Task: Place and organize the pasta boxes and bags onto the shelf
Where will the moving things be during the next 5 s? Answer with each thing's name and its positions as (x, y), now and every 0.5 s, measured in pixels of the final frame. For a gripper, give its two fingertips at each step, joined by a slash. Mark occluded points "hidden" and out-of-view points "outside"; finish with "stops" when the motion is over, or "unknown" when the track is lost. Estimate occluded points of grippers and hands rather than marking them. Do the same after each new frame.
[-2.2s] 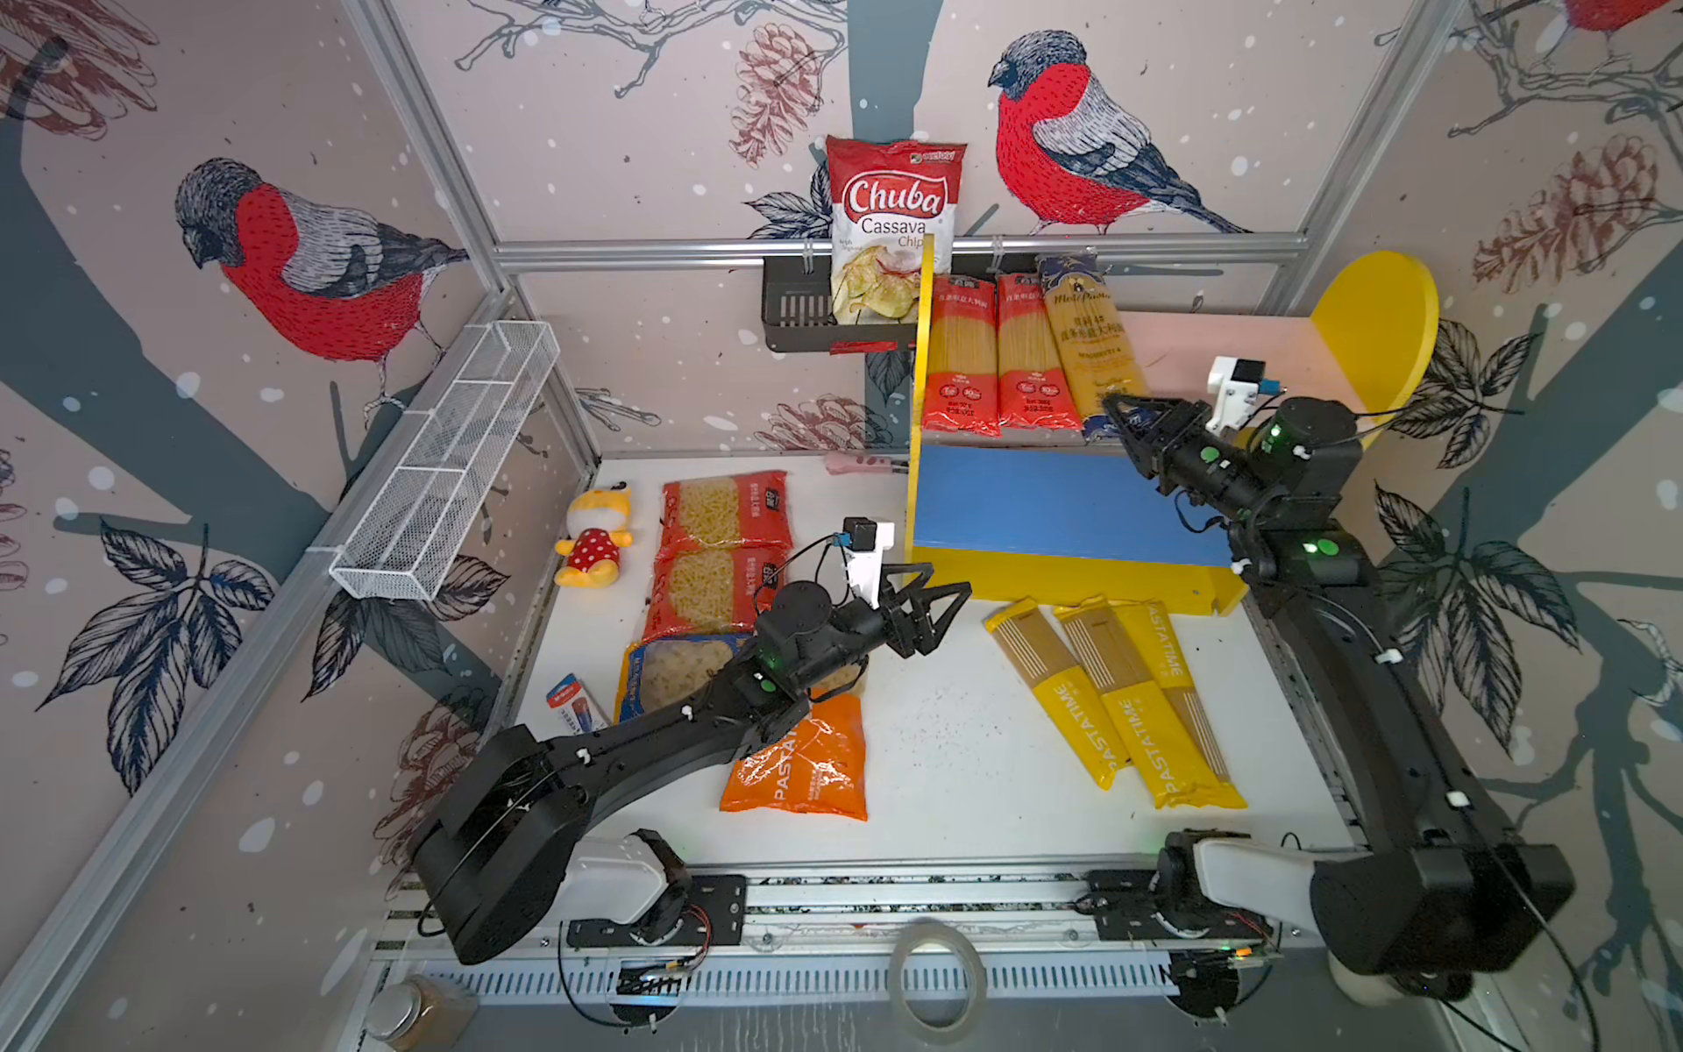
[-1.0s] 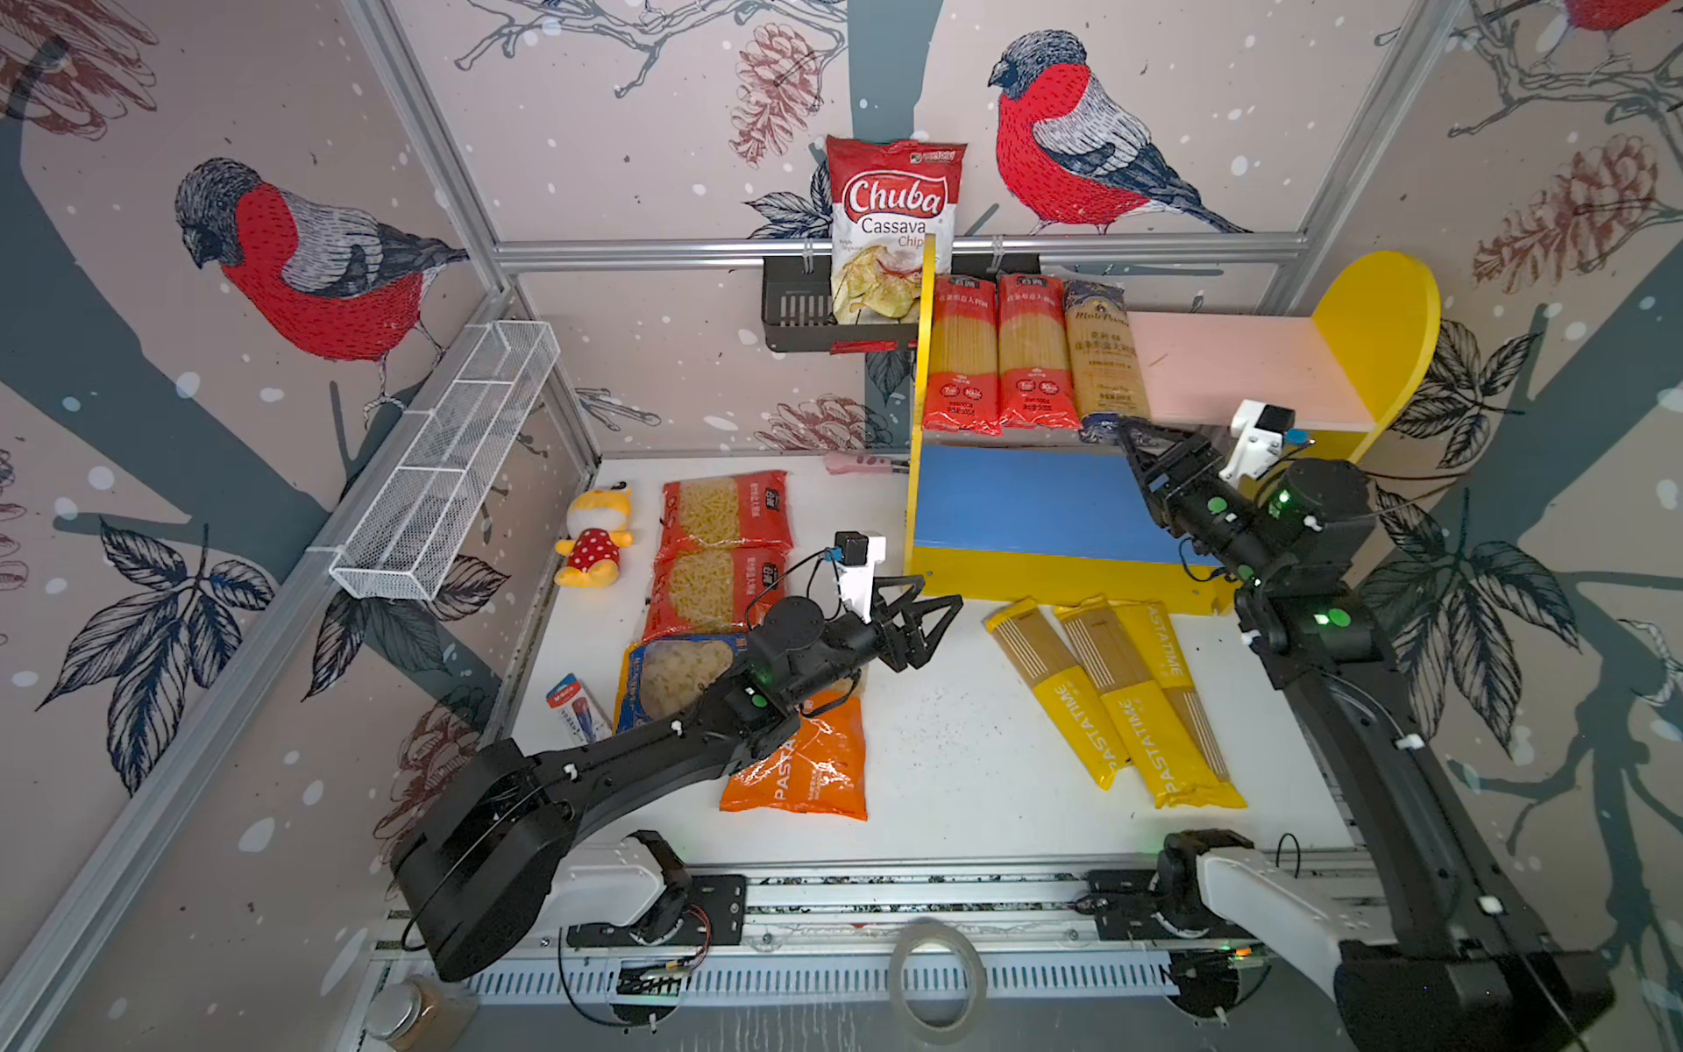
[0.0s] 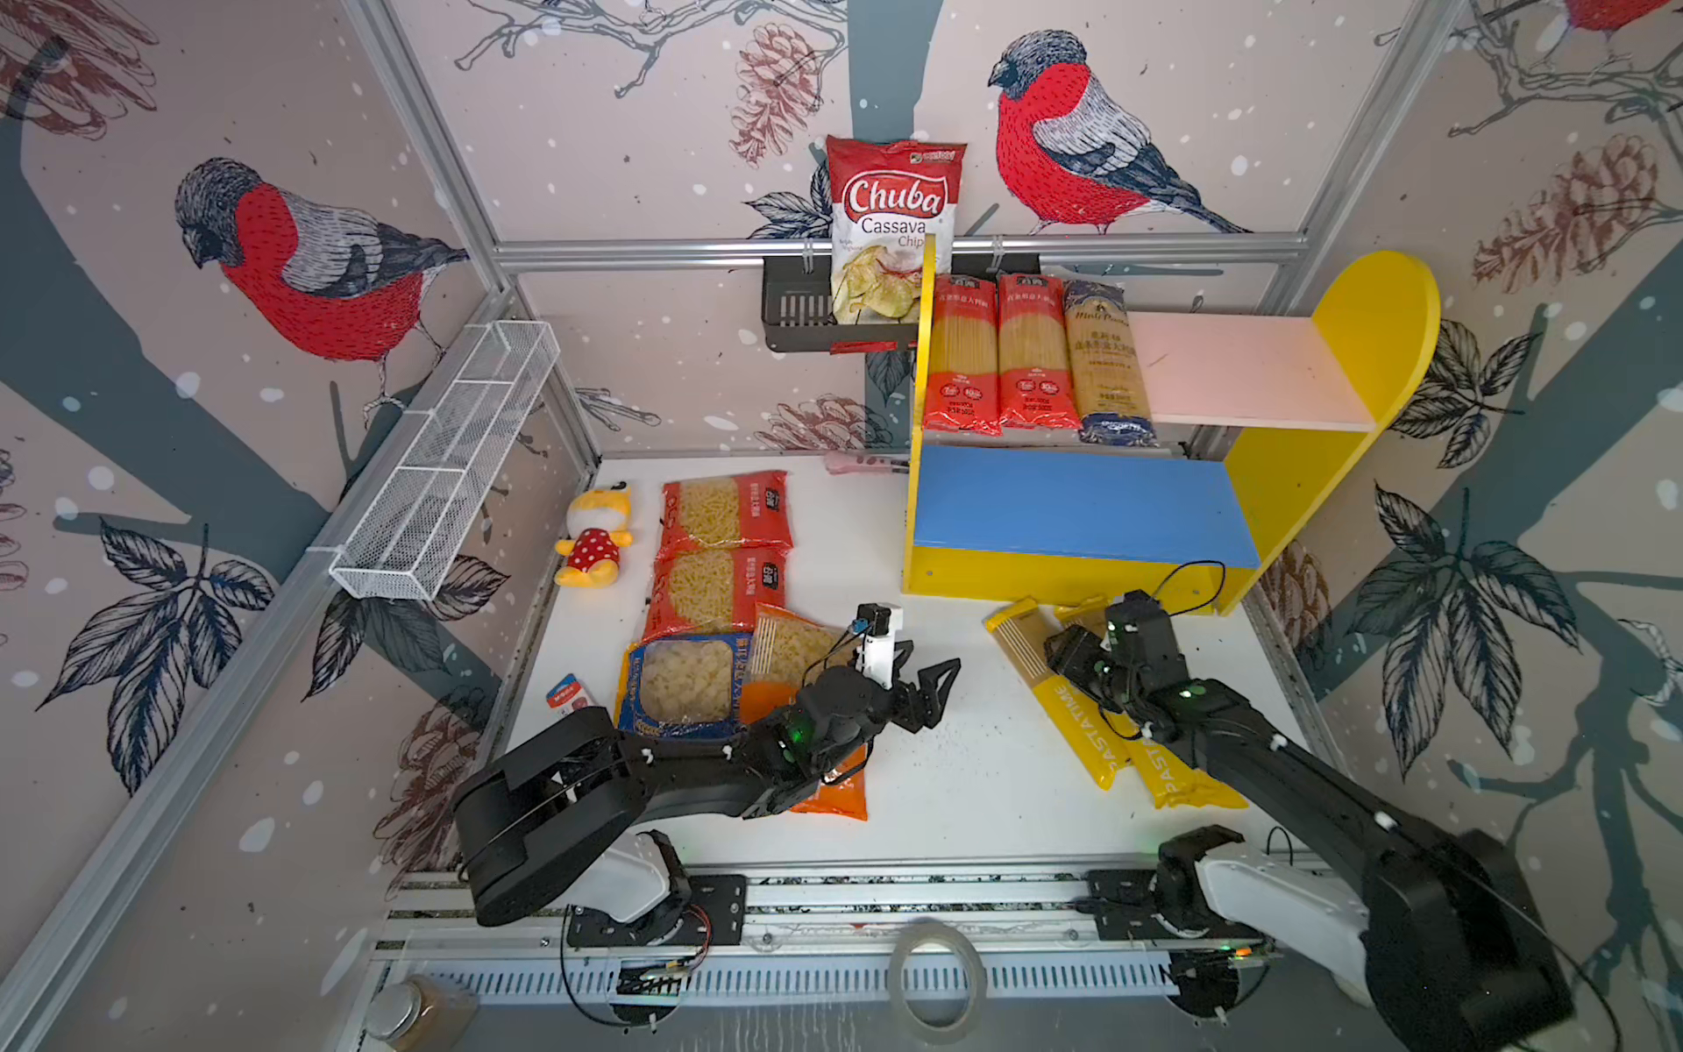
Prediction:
yellow spaghetti bag: (1057, 692) (1018, 694) (1008, 697) (980, 702) (978, 702) (970, 702) (969, 702) (962, 700) (961, 689) (955, 667) (938, 649)
robot's left gripper: (913, 644)/(956, 662) (907, 642)/(952, 659) (914, 659)/(956, 672) (907, 662)/(949, 674) (902, 674)/(943, 682) (904, 679)/(943, 685) (911, 674)/(951, 680) (902, 660)/(944, 668) (849, 610)/(899, 618) (859, 617)/(904, 625) (855, 608)/(889, 611)
robot's right gripper: (1048, 643)/(1078, 665) (992, 651)/(1023, 669) (1023, 682)/(1055, 702) (984, 693)/(1015, 710) (1013, 697)/(1043, 716) (992, 687)/(1020, 707) (972, 688)/(996, 697) (972, 689)/(974, 690) (969, 675)/(971, 675) (965, 666)/(966, 666) (948, 645)/(950, 645)

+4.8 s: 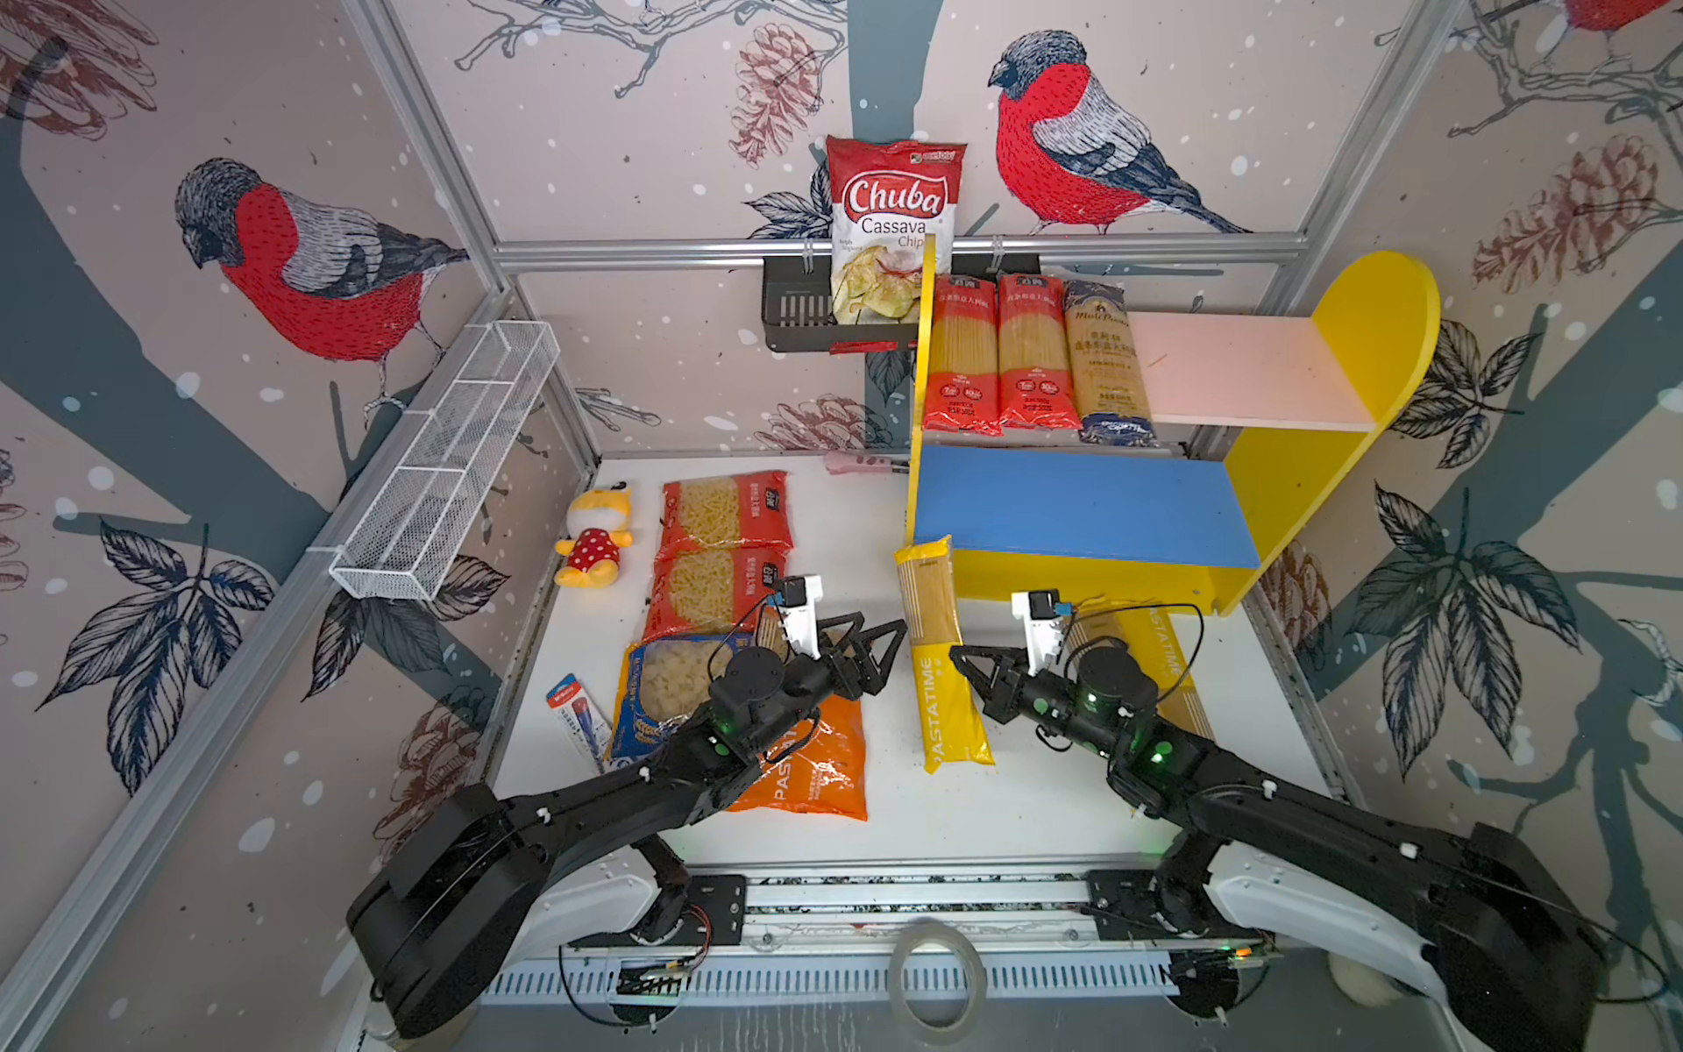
yellow spaghetti bag: (941, 655) (932, 637) (921, 636) (914, 636) (891, 575) (883, 527) (889, 517) (890, 515) (889, 508) (988, 435) (1154, 323)
robot's left gripper: (862, 615)/(901, 623) (875, 607)/(905, 616) (905, 597)/(922, 613) (912, 594)/(917, 600) (891, 548)/(898, 553) (864, 484)/(871, 485) (873, 483)/(878, 484) (869, 484)/(872, 485) (863, 485)/(868, 488) (886, 498)/(895, 509) (900, 568)/(921, 578)
robot's right gripper: (952, 651)/(953, 650) (936, 631)/(937, 630) (929, 642)/(930, 640) (933, 632)/(934, 631) (940, 657)/(957, 644) (955, 637)/(964, 628) (959, 601)/(959, 593) (945, 589)/(943, 583) (947, 581)/(945, 576) (979, 541)/(977, 535) (1175, 422)/(1176, 424)

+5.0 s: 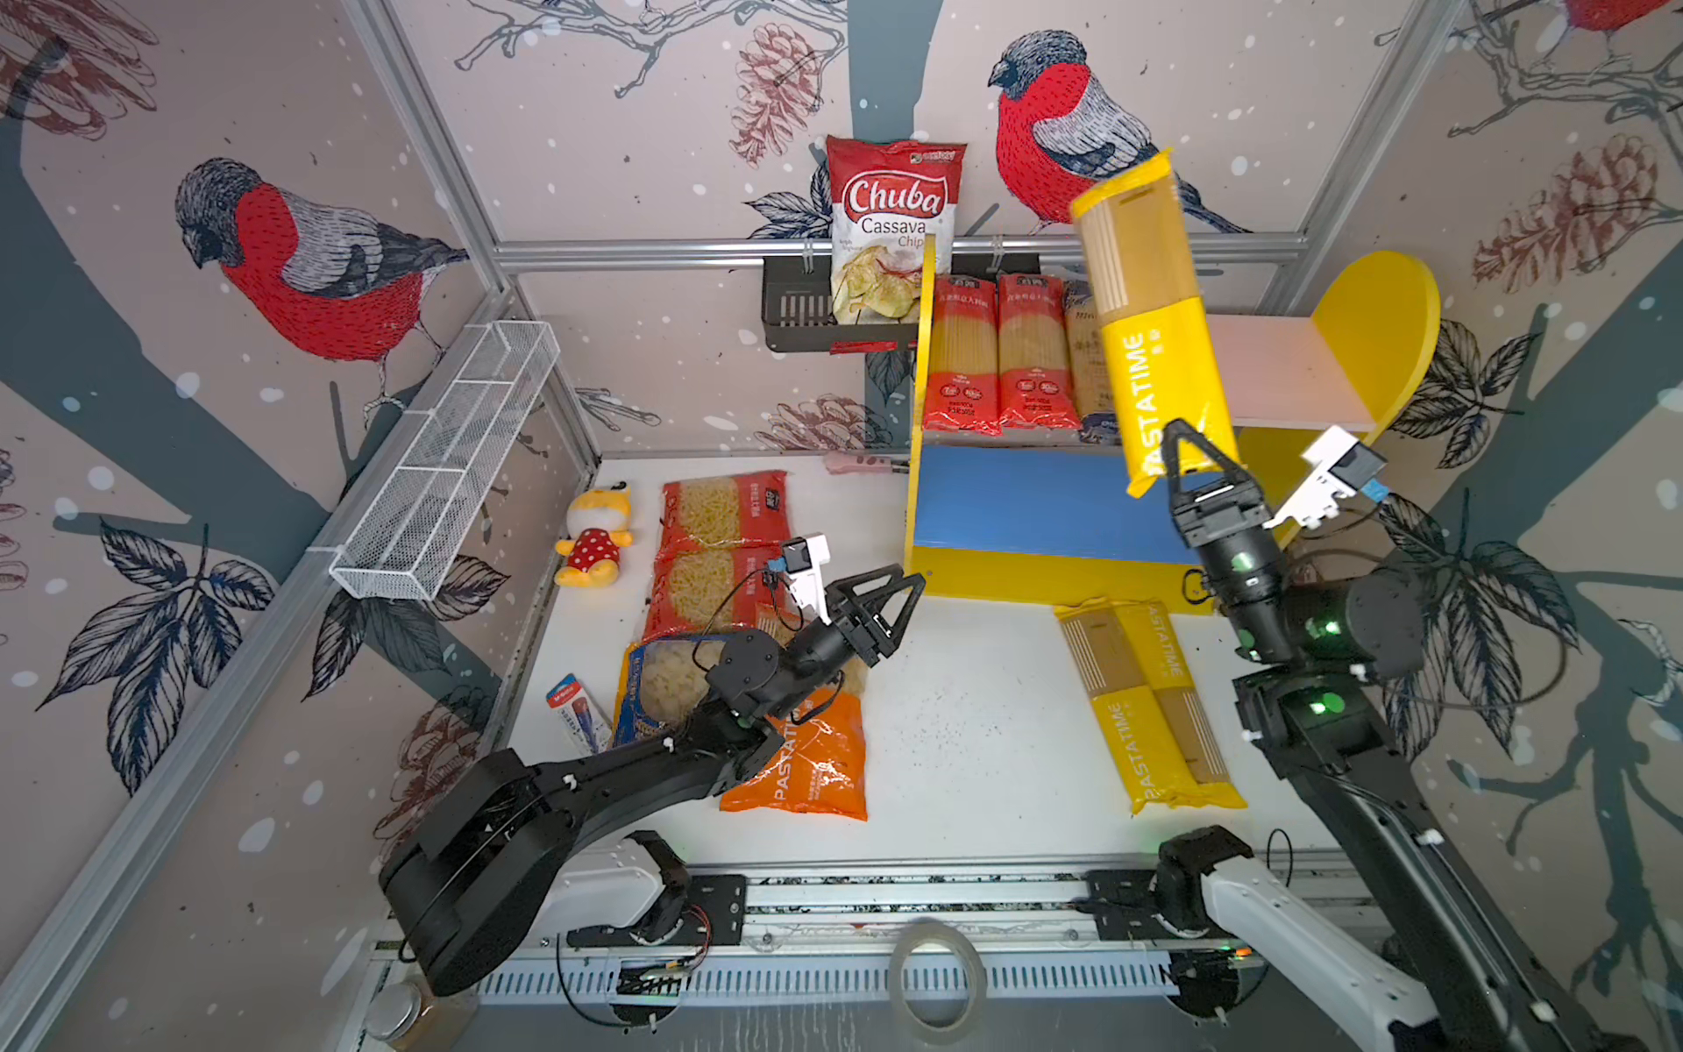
yellow spaghetti bag: (1154, 323) (1197, 353) (1185, 370) (1183, 369) (1187, 373) (1194, 379) (1194, 379) (1192, 377) (1182, 368) stops
robot's left gripper: (900, 568)/(921, 578) (908, 585)/(930, 593) (918, 590)/(939, 596) (921, 589)/(940, 596) (922, 591)/(942, 598) (942, 602)/(971, 616) (964, 618)/(997, 638) (968, 616)/(1001, 637) (967, 617)/(1001, 638) (967, 618)/(1001, 639) (974, 627)/(1010, 650)
robot's right gripper: (1175, 422)/(1176, 424) (1197, 416)/(1195, 426) (1203, 396)/(1194, 420) (1198, 402)/(1192, 418) (1211, 397)/(1199, 427) (1169, 513)/(1175, 539) (1221, 466)/(1213, 493) (1224, 412)/(1207, 443) (1178, 412)/(1172, 424) (1175, 398)/(1160, 427) (1157, 517)/(1159, 543)

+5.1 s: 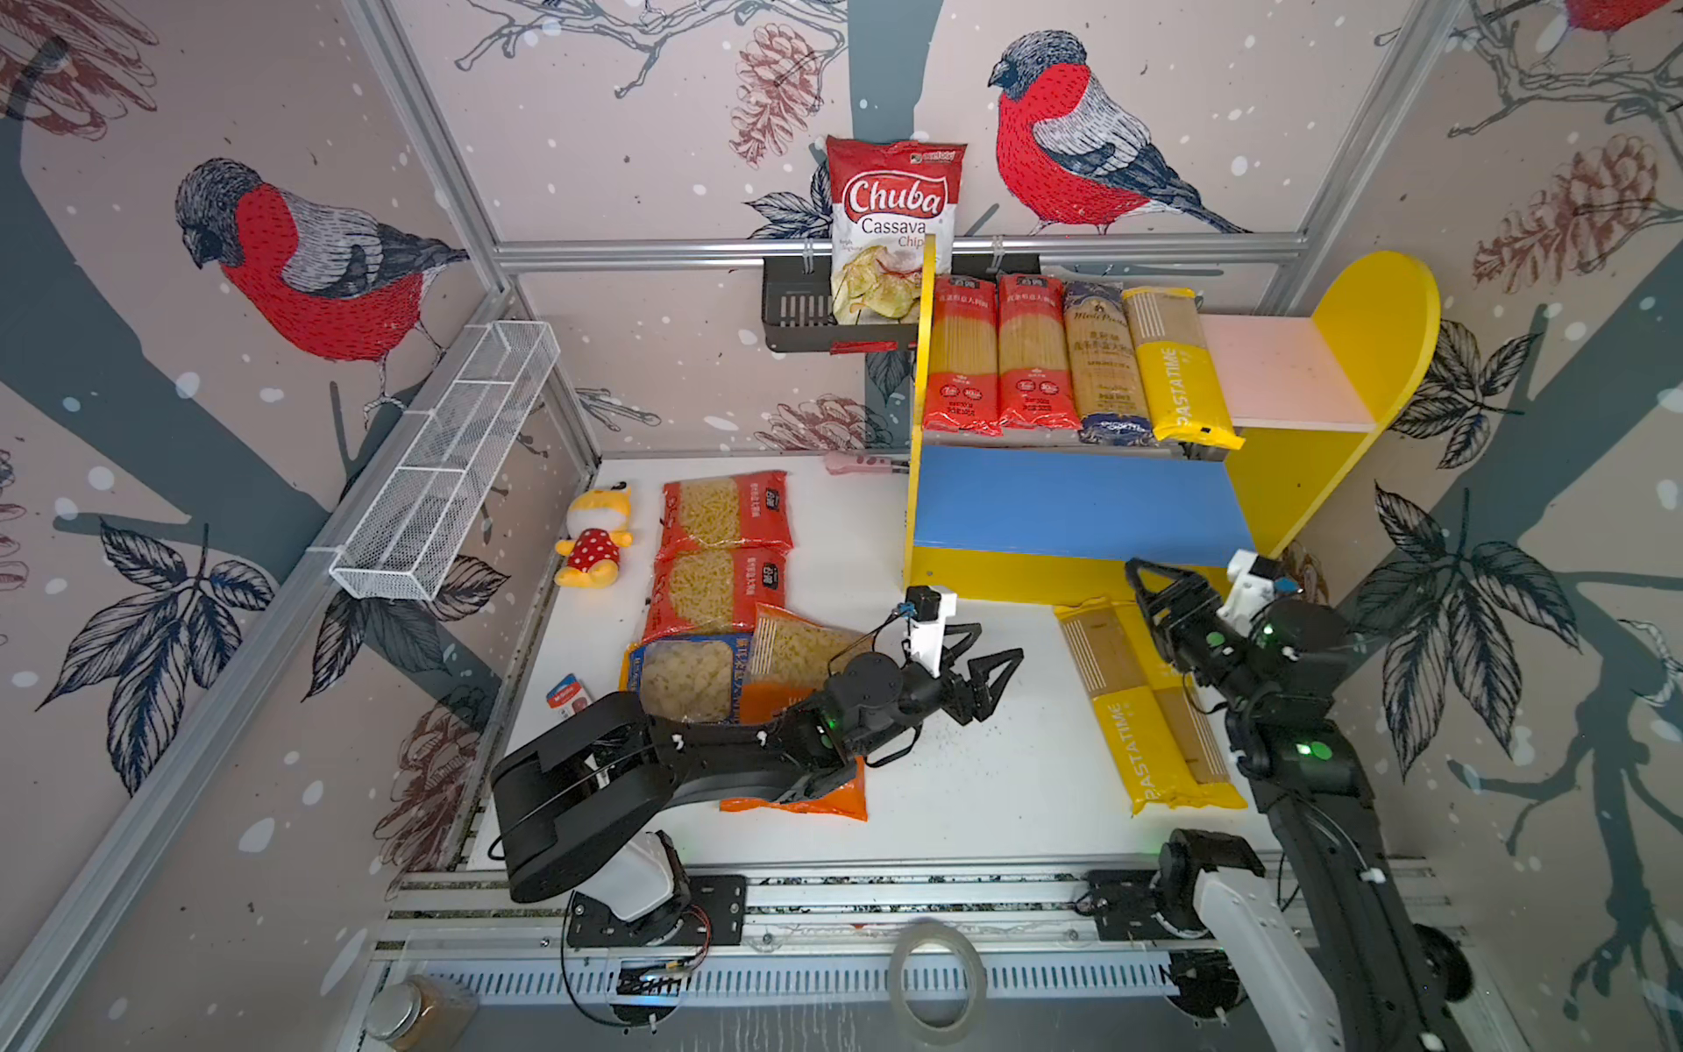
yellow spaghetti bag: (1125, 705) (1125, 705) (1057, 702) (1041, 698) (1026, 689) (1011, 680) (993, 669) (962, 650) (937, 643) (929, 640) (921, 594)
robot's left gripper: (982, 628)/(1020, 653) (977, 655)/(1018, 680) (958, 650)/(1000, 671) (963, 658)/(1003, 674) (977, 680)/(1015, 696) (949, 662)/(987, 675) (910, 624)/(945, 633) (899, 614)/(928, 633) (908, 595)/(929, 618) (924, 608)/(929, 616) (904, 537)/(908, 542)
robot's right gripper: (1131, 561)/(1139, 590) (1120, 653)/(1144, 689) (1030, 662)/(1055, 690) (1072, 651)/(1097, 681) (1051, 675)/(1074, 703) (1037, 679)/(1038, 679) (995, 644)/(996, 645) (966, 639)/(967, 638) (950, 644)/(951, 642) (949, 642)/(950, 641) (975, 657)/(993, 638)

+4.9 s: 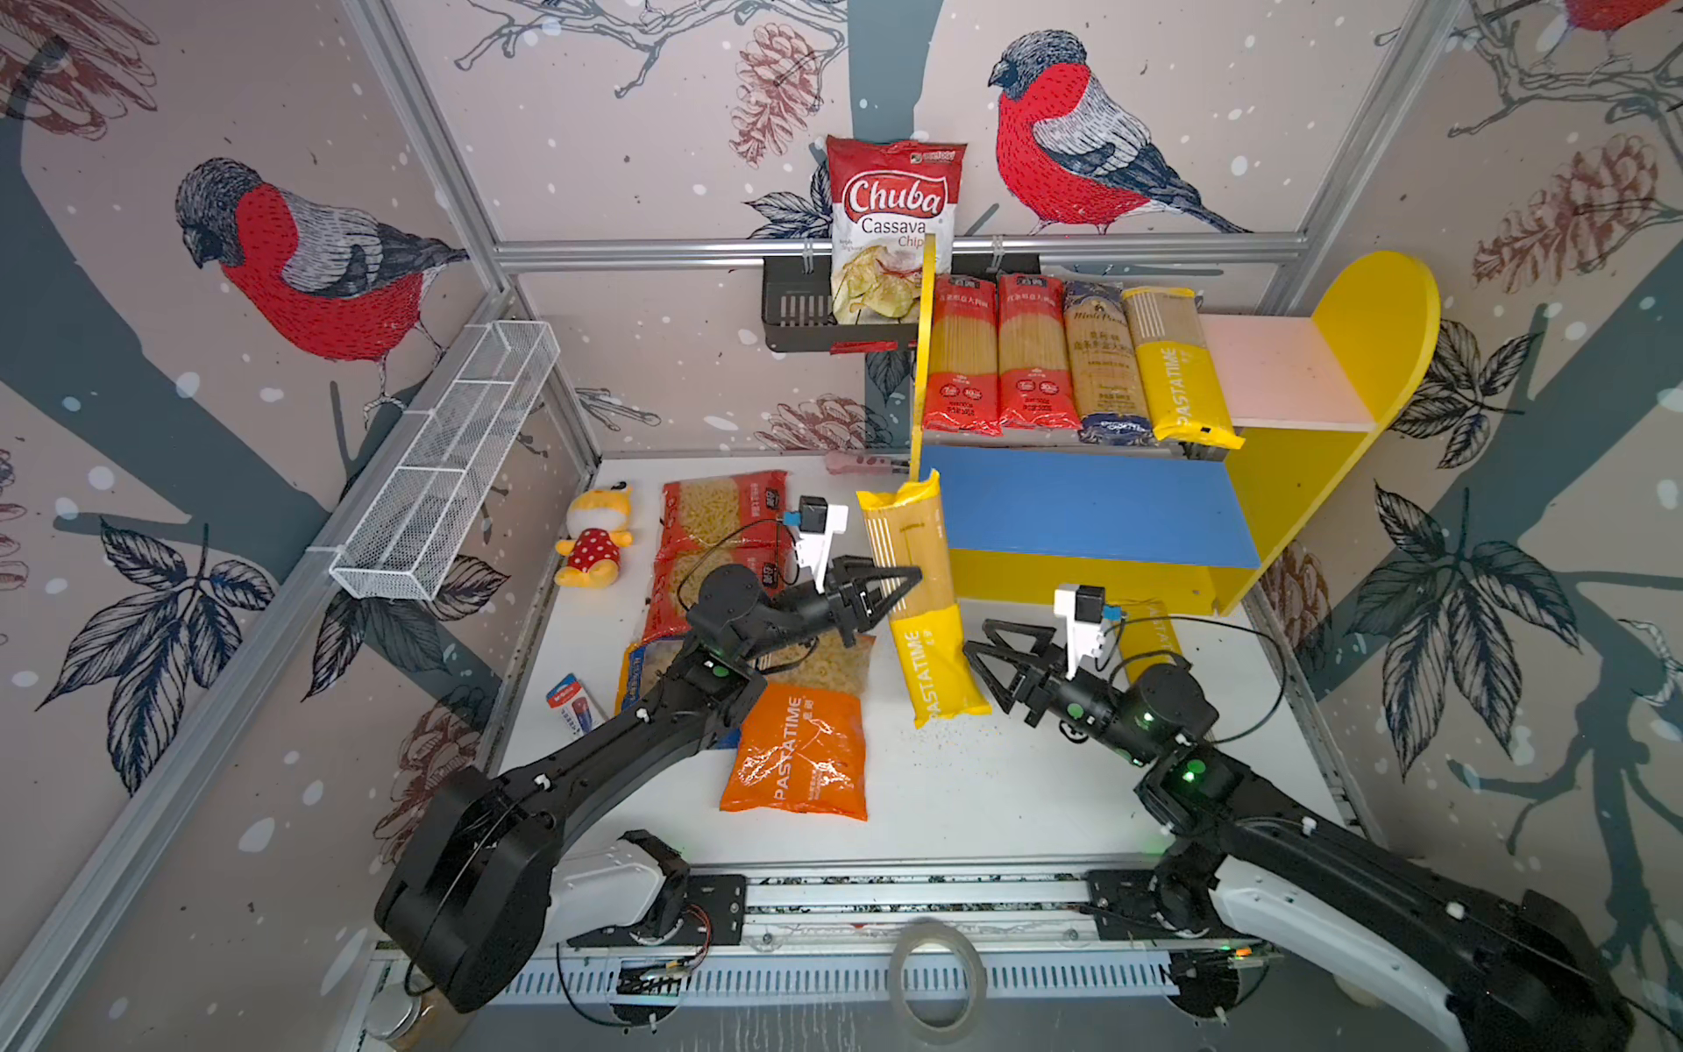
yellow spaghetti bag: (920, 600) (924, 569) (928, 539) (926, 542) (926, 540) (943, 498) (1124, 326) (1271, 329) (1281, 344) (1262, 350) (1247, 355)
robot's left gripper: (915, 565)/(918, 570) (905, 509)/(909, 512) (910, 508)/(913, 510) (907, 510)/(910, 513) (898, 505)/(907, 512) (889, 521)/(903, 534) (931, 596)/(952, 612) (947, 621)/(972, 636) (952, 625)/(977, 639) stops
robot's right gripper: (967, 645)/(984, 625) (987, 659)/(1000, 643) (1003, 627)/(1003, 614) (991, 623)/(990, 611) (984, 620)/(983, 614) (994, 585)/(993, 580) (1141, 433)/(1141, 431) (1323, 369)/(1324, 381) (1264, 387)/(1262, 398) stops

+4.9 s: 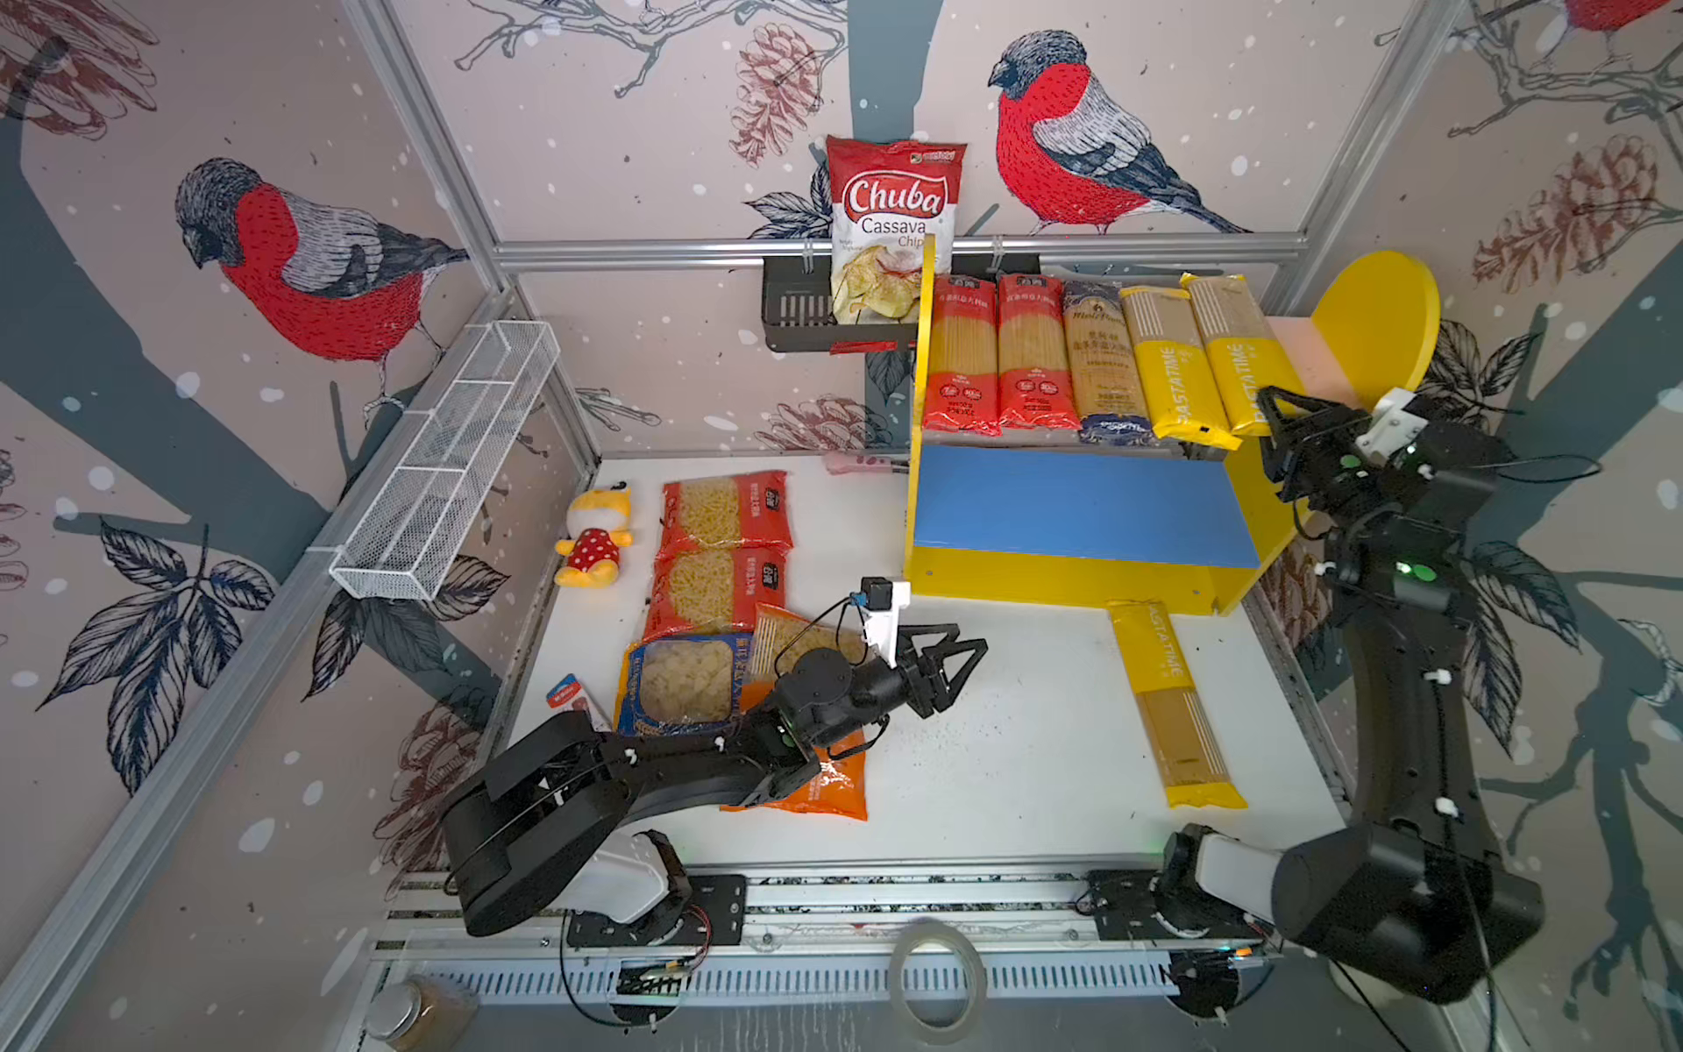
yellow spaghetti bag: (1173, 705) (1173, 705) (1173, 705) (1173, 705) (1138, 705) (1083, 705) (1070, 707) (1060, 706) (1043, 695) (1015, 671) (986, 647)
robot's left gripper: (959, 629)/(984, 644) (961, 630)/(987, 645) (960, 636)/(986, 652) (990, 659)/(1021, 680) (984, 668)/(1021, 689) (969, 661)/(1010, 681) (976, 675)/(1015, 696) (993, 694)/(1029, 714) (985, 689)/(1021, 709) (949, 657)/(984, 673) (917, 626)/(946, 645)
robot's right gripper: (1265, 389)/(1260, 408) (1269, 406)/(1260, 442) (1212, 499)/(1212, 532) (1149, 630)/(1162, 667) (1154, 665)/(1172, 702) (1055, 669)/(1074, 699) (1100, 664)/(1127, 697) (1081, 684)/(1096, 702) (1071, 684)/(1074, 686) (1032, 660)/(1035, 662) (990, 634)/(992, 633)

